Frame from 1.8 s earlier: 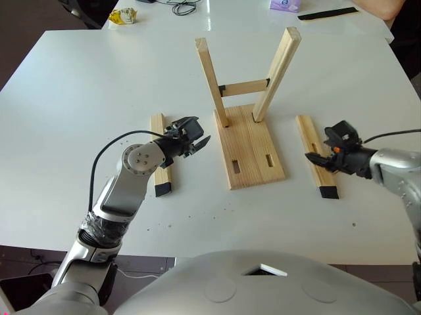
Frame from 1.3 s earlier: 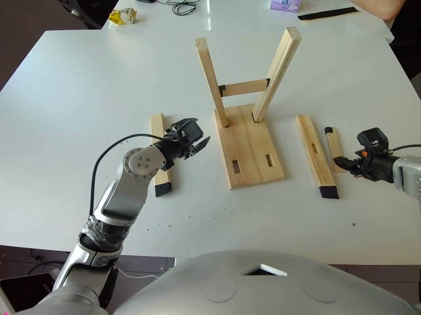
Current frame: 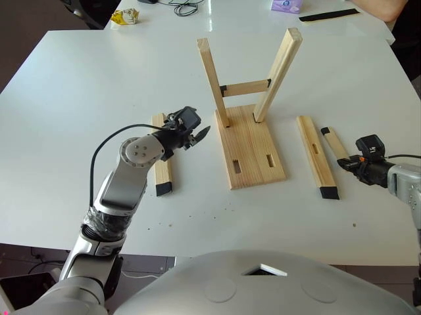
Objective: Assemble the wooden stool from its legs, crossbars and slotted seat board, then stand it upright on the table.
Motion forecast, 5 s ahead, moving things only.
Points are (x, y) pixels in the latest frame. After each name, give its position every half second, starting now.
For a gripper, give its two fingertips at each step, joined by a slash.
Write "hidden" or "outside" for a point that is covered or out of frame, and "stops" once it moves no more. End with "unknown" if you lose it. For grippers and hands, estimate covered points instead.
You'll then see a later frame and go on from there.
short wooden crossbar with black tip: (336, 148) (339, 120) (312, 73) (265, 87) (241, 98) (239, 100) (236, 105) (236, 108) (201, 98) (168, 102) (151, 119)
left gripper: (197, 109)/(210, 125) (177, 83)/(191, 101) (207, 69)/(213, 90) (242, 79)/(246, 94) (252, 84)/(255, 100) (255, 92)/(259, 110) (253, 97)/(255, 110) (250, 99)/(252, 109) (215, 90)/(217, 101) (180, 95)/(183, 107) (161, 112)/(164, 124)
right gripper: (349, 157)/(337, 161) (351, 134)/(339, 139) (327, 90)/(317, 102) (284, 104)/(278, 120) (263, 117)/(258, 134) (261, 118)/(257, 135) (261, 121)/(257, 138) (262, 125)/(260, 145) (282, 137)/(277, 155) (297, 145)/(289, 159) (302, 148)/(291, 160)

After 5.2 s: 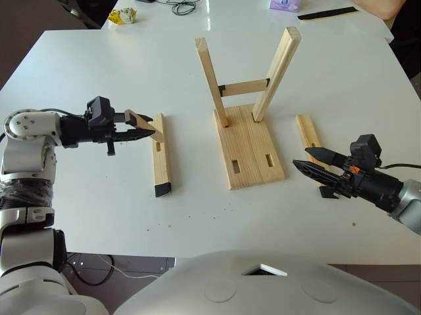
short wooden crossbar with black tip: (144, 126) (145, 139) (144, 132) (145, 137) (148, 143) (151, 144) (154, 145) stops
slotted wooden leg with black tip: (161, 155) (161, 155) (161, 155) (161, 155) (163, 161) (166, 162) (169, 163) stops
left gripper: (153, 119)/(156, 131) (154, 133)/(156, 144) (153, 125)/(155, 137) (153, 131)/(156, 143) (157, 136)/(159, 148) (160, 140)/(164, 154) (162, 144)/(169, 160) (165, 148)/(174, 166) (160, 142)/(169, 165) (143, 110)/(153, 134) (162, 92)/(174, 117)

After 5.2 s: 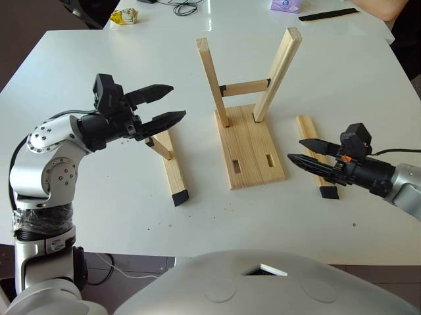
short wooden crossbar with black tip: (157, 146) (157, 146) (158, 144) (157, 148) (159, 148) (159, 145) (153, 134) (147, 131) stops
slotted wooden leg with black tip: (172, 163) (172, 163) (172, 162) (172, 165) (173, 165) (172, 163) (161, 154) (155, 150) stops
left gripper: (174, 87)/(187, 112) (160, 41)/(174, 67) (170, 91)/(184, 109) (126, 41)/(138, 59) (164, 118)/(174, 138) (191, 179)/(198, 201) (167, 170)/(173, 192) (142, 147)/(152, 166) (144, 152)/(159, 164) (146, 156)/(163, 162) (147, 153)/(163, 159)
right gripper: (299, 141)/(287, 155) (297, 140)/(285, 154) (291, 140)/(281, 156) (293, 149)/(280, 163) (292, 149)/(279, 163) (291, 150)/(278, 164) (291, 154)/(278, 167) (295, 155)/(281, 168) (294, 155)/(280, 168) (294, 154)/(280, 167) (294, 151)/(280, 165)

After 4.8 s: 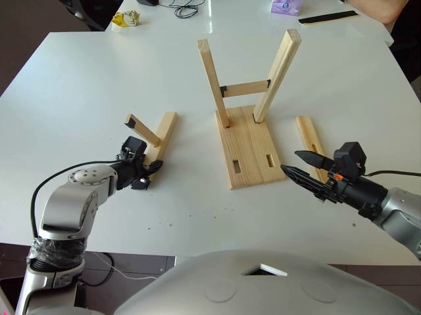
short wooden crossbar with black tip: (143, 130) (149, 125) hidden hidden hidden (227, 27) (226, 37) (225, 48) (247, 29) (268, 70) (262, 125)
slotted wooden leg with black tip: (155, 150) (159, 145) (157, 27) (204, 18) (264, 36) (302, 48) (308, 52) (313, 55) (324, 44) (331, 78) (315, 124)
left gripper: (147, 156)/(163, 161) (148, 150)/(163, 156) (153, 25)/(170, 26) (186, 27)/(202, 35) (225, 61)/(240, 79) (249, 84)/(263, 109) (251, 91)/(264, 117) (252, 98)/(265, 125) (242, 119)/(252, 149) (229, 142)/(236, 178) (230, 154)/(234, 192)
right gripper: (294, 152)/(280, 165) (294, 150)/(280, 164) (338, 86)/(325, 96) (328, 70)/(320, 86) (304, 66)/(303, 91) (288, 67)/(290, 96) (286, 74)/(284, 99) (284, 80)/(277, 103) (298, 62)/(289, 81) (310, 89)/(302, 104) (299, 130)/(293, 145)

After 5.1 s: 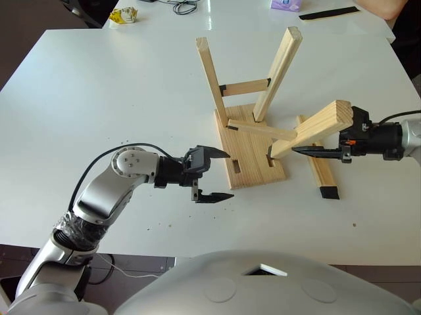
short wooden crossbar with black tip: (261, 130) (262, 142) (258, 153) (255, 159) (238, 157) (234, 156) (230, 156) stops
slotted wooden leg with black tip: (312, 130) (313, 140) (309, 149) (305, 155) (284, 155) (279, 154) (276, 156) stops
slotted wooden leg with black tip: (317, 157) (317, 157) (317, 157) (317, 157) (315, 157) (315, 157) (316, 157) (317, 157) (317, 157) (326, 127) (347, 51)
wooden seat board with two legs and a crossbar: (249, 122) (249, 122) (252, 130) (253, 135) (238, 131) (236, 131) stops
left gripper: (231, 156)/(234, 195) (230, 159)/(233, 199) (230, 159)/(233, 200) (230, 159)/(233, 200) (224, 152)/(228, 193) (205, 144)/(209, 180) (191, 136)/(195, 170) (173, 117)/(185, 147) (153, 96)/(176, 122) (149, 67)/(176, 85) (167, 25)/(192, 32)
right gripper: (297, 135)/(291, 149) (299, 144)/(293, 159) (294, 154)/(289, 169) (290, 160)/(286, 175) (271, 160)/(266, 173) (268, 158)/(262, 173) (262, 170)/(256, 190) (284, 172)/(274, 187) (314, 171)/(298, 178) (340, 136)/(321, 138) (360, 51)/(341, 54)

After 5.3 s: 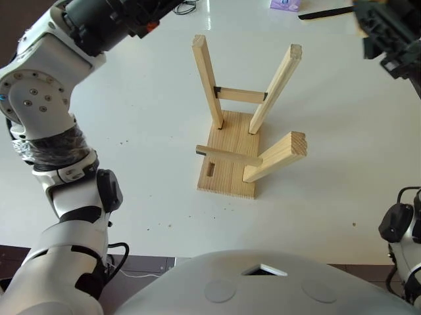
slotted wooden leg with black tip: (360, 5) (270, 22) (253, 37) (247, 43) (243, 45) (195, 41) (137, 35) (112, 52) (136, 103) (161, 155) (167, 165)
left gripper: (178, 0)/(201, 0) (260, 0)/(280, 12) (266, 2)/(281, 33) (270, 13)/(276, 43) (269, 33)/(273, 56) (225, 36)/(228, 59) (169, 33)/(174, 59) (143, 51)/(148, 77) (162, 98)/(165, 122) (180, 144)/(183, 167) (186, 154)/(186, 177)
right gripper: (372, 0)/(353, 3) (305, 49)/(288, 74) (303, 77)/(292, 105) (298, 86)/(289, 115) (295, 90)/(288, 120) (314, 111)/(307, 139) (339, 136)/(332, 163) (348, 155)/(341, 182) (333, 166)/(328, 197) (318, 177)/(314, 212) (313, 177)/(310, 213)

